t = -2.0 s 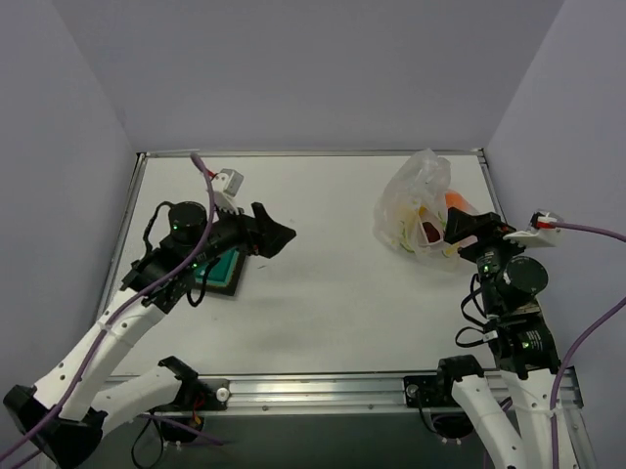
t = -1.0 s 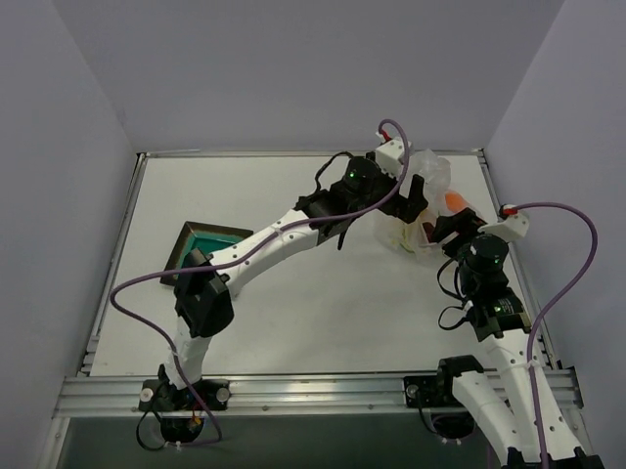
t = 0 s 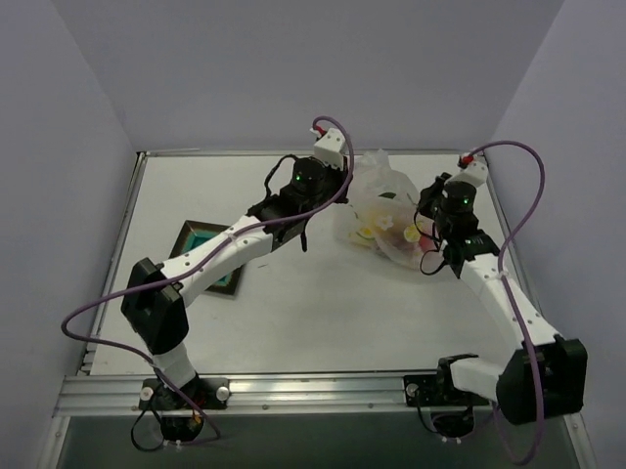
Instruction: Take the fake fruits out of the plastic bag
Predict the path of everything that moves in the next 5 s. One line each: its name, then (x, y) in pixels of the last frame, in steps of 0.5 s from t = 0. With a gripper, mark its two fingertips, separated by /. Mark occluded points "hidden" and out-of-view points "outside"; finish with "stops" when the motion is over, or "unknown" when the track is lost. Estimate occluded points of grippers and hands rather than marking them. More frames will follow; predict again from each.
clear printed plastic bag: (385, 214) (376, 235) (373, 239) (376, 236) (384, 244) (384, 248) (382, 248) (383, 247) (385, 245) stops
dark red apple: (394, 234) (362, 250) (354, 247) (362, 245) (375, 246) (370, 249) (369, 251) (369, 251) (373, 251) (381, 249) (376, 247)
bright red round fruit: (424, 240) (395, 258) (391, 262) hidden (395, 264) (390, 270) (392, 270) hidden (396, 270) (404, 266) (403, 264)
orange fruit: hidden (402, 222) hidden (405, 222) (401, 222) (401, 226) (398, 227) hidden hidden (395, 227) (387, 227)
dark green fruit: (387, 197) (371, 206) hidden (373, 206) (377, 206) (375, 209) (374, 209) (373, 208) (373, 208) (370, 208) (362, 208)
robot's left gripper: (355, 178)/(355, 178) (345, 226)/(345, 226) (341, 225)/(341, 225) (335, 220)/(335, 220) (338, 232)/(338, 232) (342, 264)/(342, 264) (344, 263)/(344, 263) (345, 257)/(345, 257) (346, 258)/(346, 258) (347, 266)/(347, 266) (345, 239)/(371, 247)
robot's right gripper: (425, 192)/(425, 192) (431, 255)/(431, 255) (350, 233)/(372, 231) (381, 231)/(381, 231) (435, 259)/(435, 259) (423, 266)/(431, 273) (405, 227)/(409, 229) (361, 247)/(390, 245) (404, 224)/(404, 224) (425, 212)/(425, 212) (401, 209)/(402, 209)

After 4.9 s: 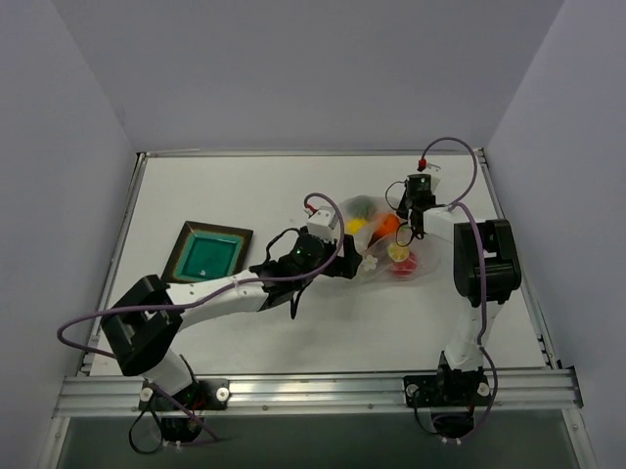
clear printed plastic bag: (390, 241) (385, 247) (383, 246) (377, 242) stops
dark red apple: (378, 246) (371, 252) (364, 248) (361, 246) (363, 248) (368, 247) (369, 246) hidden hidden hidden hidden
bright red round fruit: (403, 264) (402, 266) (398, 266) (391, 267) (389, 267) (384, 268) stops
robot's left gripper: (339, 254)/(364, 261) (362, 218)/(390, 233) (351, 224)/(351, 224) (342, 212)/(342, 212) (349, 206)/(349, 206) (342, 196)/(346, 196) (351, 207)/(362, 212) (378, 257)/(379, 257) (366, 274)/(369, 276) (358, 260)/(377, 268) (361, 230)/(387, 238)
robot's right gripper: (404, 208)/(404, 208) (400, 204)/(400, 205) (403, 206)/(404, 206) (408, 199)/(435, 211) (397, 256)/(416, 263) (407, 278)/(407, 278) (405, 277)/(405, 277) (404, 276)/(404, 276) stops

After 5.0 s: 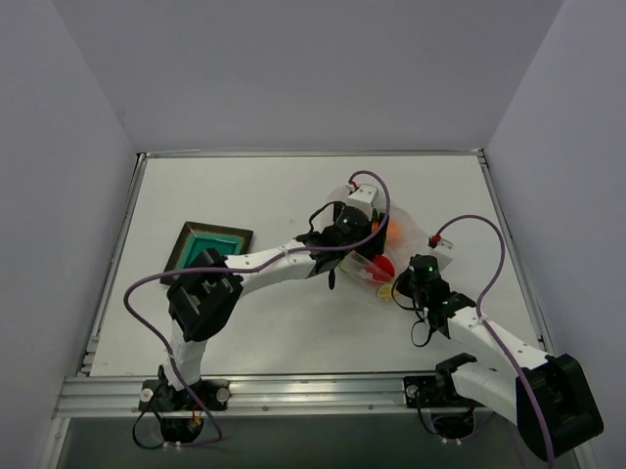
dark red apple: hidden hidden hidden (368, 224) hidden hidden hidden (195, 241) stops
robot's left gripper: (361, 229)/(387, 237) (355, 240)/(380, 248) (356, 242)/(378, 249) (361, 215)/(383, 222) (218, 212)/(240, 200) (183, 245)/(203, 231) (185, 243)/(211, 224) (316, 231)/(332, 232) (376, 251)/(394, 259) (371, 270)/(395, 282) (373, 267)/(397, 278)

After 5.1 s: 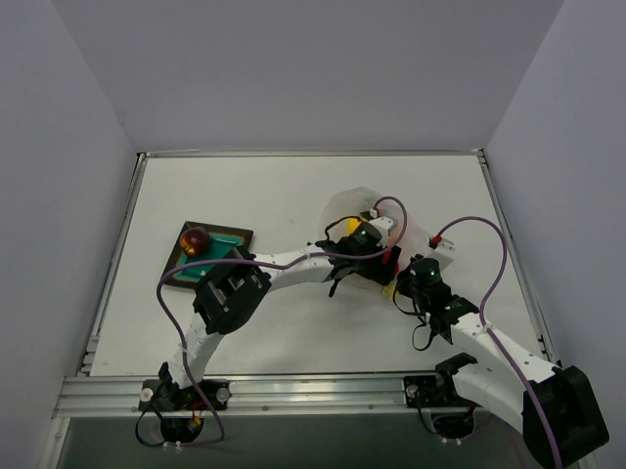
bright red round fruit: (387, 264) (386, 260) (382, 260) (379, 258) (378, 248) (309, 221) (241, 204) hidden hidden (220, 235) (225, 236)
robot's left gripper: (375, 268)/(396, 278) (374, 262)/(397, 274) (378, 255)/(401, 266) (372, 252)/(395, 264) (369, 253)/(387, 262) (309, 200)/(330, 204) (209, 234)/(230, 226) (210, 245)/(235, 237) (251, 229)/(272, 225) (363, 235)/(376, 240) (365, 238)/(382, 245)

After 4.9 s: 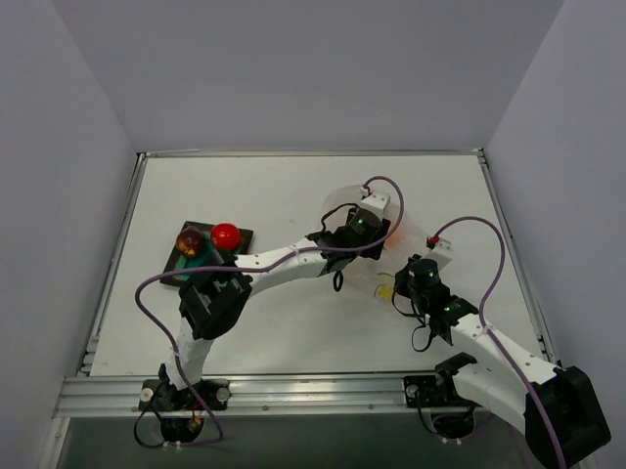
yellow pear: hidden hidden hidden hidden (364, 221) (355, 221) hidden hidden hidden (215, 267) (215, 267)
robot's left gripper: (369, 239)/(383, 245) (357, 219)/(381, 229) (350, 216)/(376, 227) (351, 222)/(373, 232) (359, 213)/(383, 225) (346, 219)/(370, 230) (217, 252)/(243, 241) (200, 269)/(224, 255) (201, 266)/(231, 250) (306, 238)/(326, 239) (379, 241)/(393, 249)
robot's right gripper: (396, 274)/(396, 274) (396, 274)/(396, 274) (396, 274)/(396, 274) (396, 274)/(396, 274) (396, 275)/(396, 275) (396, 275)/(396, 275) (395, 274)/(395, 274) (395, 275)/(395, 275) (395, 275)/(395, 275) (404, 272)/(404, 272) (414, 272)/(414, 272)

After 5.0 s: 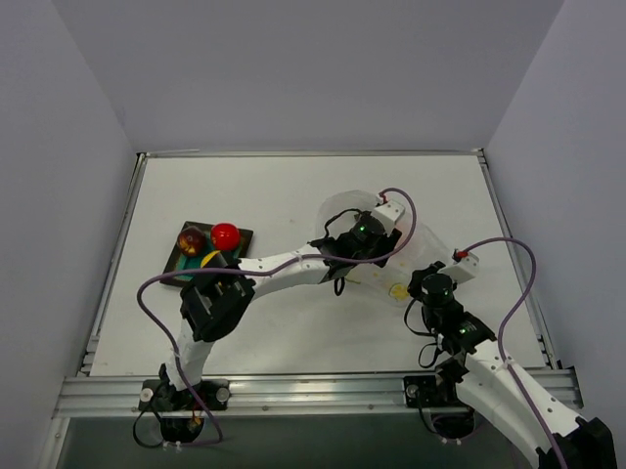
orange fruit: hidden (396, 239) (405, 237) (393, 237) (389, 223) (234, 235) hidden hidden (186, 268) stops
robot's left gripper: (380, 241)/(393, 250) (379, 233)/(402, 252) (401, 228)/(418, 244) (384, 234)/(401, 249) (378, 217)/(397, 233) (213, 246)/(237, 237) (165, 282)/(184, 263) (174, 279)/(192, 261) (173, 272)/(198, 249) (303, 228)/(318, 228) (380, 227)/(388, 230)
robot's right gripper: (415, 272)/(415, 272) (414, 274)/(414, 274) (409, 274)/(409, 274) (408, 274)/(408, 274) (408, 273)/(408, 273) (406, 272)/(406, 272) stops

